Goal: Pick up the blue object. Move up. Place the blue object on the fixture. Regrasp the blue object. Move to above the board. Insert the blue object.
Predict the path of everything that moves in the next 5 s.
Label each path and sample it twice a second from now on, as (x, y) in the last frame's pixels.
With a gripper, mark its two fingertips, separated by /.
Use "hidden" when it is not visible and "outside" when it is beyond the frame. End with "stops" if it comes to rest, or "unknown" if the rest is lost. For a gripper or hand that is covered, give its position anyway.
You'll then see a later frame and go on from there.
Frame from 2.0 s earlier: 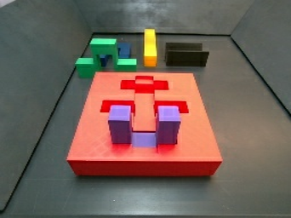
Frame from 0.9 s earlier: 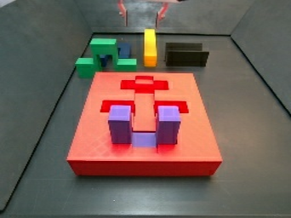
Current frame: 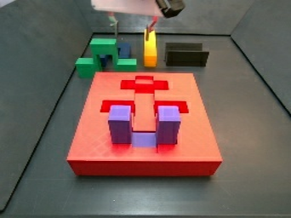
blue U-shaped block: (115, 54) (115, 54) (115, 54) (115, 54) (115, 54) (115, 54) (114, 54) (115, 54) (115, 52) (113, 43) (117, 31)
gripper: (147, 38)/(118, 35) (141, 41)/(113, 39) (142, 48)/(114, 46) (140, 51)/(112, 49) (139, 56)/(112, 53) (134, 59)/(117, 58) (131, 59)/(119, 58) (131, 58)/(118, 57) (131, 58)/(119, 58) (130, 43)/(117, 43) (137, 34)/(123, 34)

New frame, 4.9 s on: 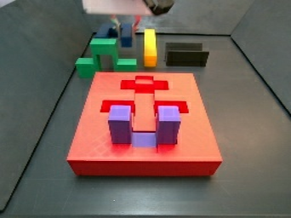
blue U-shaped block: (114, 35) (133, 15) (148, 1) (158, 3) (165, 9) (172, 15) (177, 19) (182, 23) (188, 28) (191, 37) (191, 43)
gripper: (133, 38)/(120, 38) (154, 13)/(140, 13) outside outside (185, 4)/(170, 4) (195, 7)/(180, 7) (202, 7)/(187, 8) (203, 18)/(189, 18) (209, 21)/(195, 21) (213, 33)/(199, 33) (214, 36)/(200, 37)

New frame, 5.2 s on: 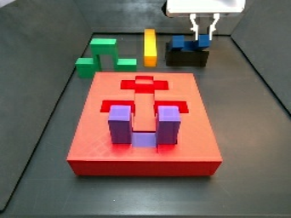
gripper: (210, 40)/(196, 40) (218, 38)/(188, 39) (230, 18)/(197, 18) (246, 6)/(210, 4) (244, 5)/(209, 2) (238, 5)/outside (232, 4)/outside (224, 5)/outside (228, 11)/(195, 2) (238, 18)/(205, 13) (233, 26)/(202, 23)

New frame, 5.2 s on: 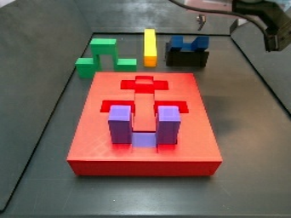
blue U-shaped block: (188, 45) (188, 45) (188, 45) (188, 45) (188, 45) (188, 45) (189, 44) (190, 42) (190, 42) (193, 25) (196, 7)
gripper: (231, 30)/(200, 27) (227, 32)/(197, 29) (222, 35)/(193, 33) (219, 43)/(190, 41) (216, 47)/(187, 44) (213, 44)/(185, 43) (205, 44)/(193, 43) (207, 43)/(194, 43) (207, 44)/(194, 43) (210, 36)/(197, 35) outside

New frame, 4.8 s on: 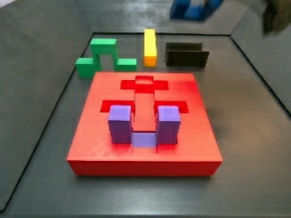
blue U-shaped block: (196, 7) hidden hidden hidden (139, 0) (143, 1) (156, 11) (154, 32) (151, 54) (148, 63) (146, 65)
gripper: outside outside outside outside outside outside outside (179, 28)/(159, 28) (176, 43)/(157, 43) (178, 51)/(159, 50) (174, 54)/(155, 53)

